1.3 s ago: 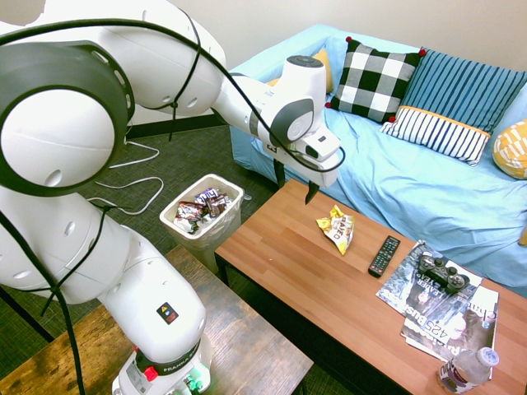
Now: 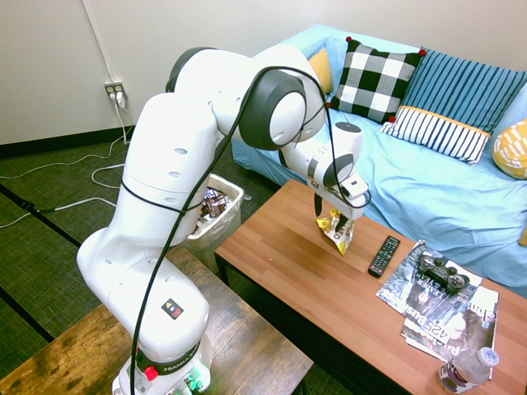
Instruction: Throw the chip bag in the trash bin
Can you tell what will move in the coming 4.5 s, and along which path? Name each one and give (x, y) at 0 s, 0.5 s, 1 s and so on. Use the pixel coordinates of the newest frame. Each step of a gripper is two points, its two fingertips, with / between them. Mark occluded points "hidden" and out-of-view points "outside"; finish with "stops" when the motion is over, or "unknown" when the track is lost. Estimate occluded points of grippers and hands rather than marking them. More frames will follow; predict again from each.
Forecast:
yellow chip bag: (337, 230) (337, 230) (337, 230) (337, 230) (340, 231) (345, 232) (343, 226) (304, 205) (241, 189) (212, 188)
gripper: (337, 229)/(320, 215) (342, 233)/(325, 219) (342, 236)/(325, 222) (345, 234)/(328, 221) (343, 234)/(331, 224) (340, 232)/(336, 228) (339, 230)/(339, 230) (300, 204)/(300, 204) (232, 186)/(232, 186) (188, 196)/(188, 196)

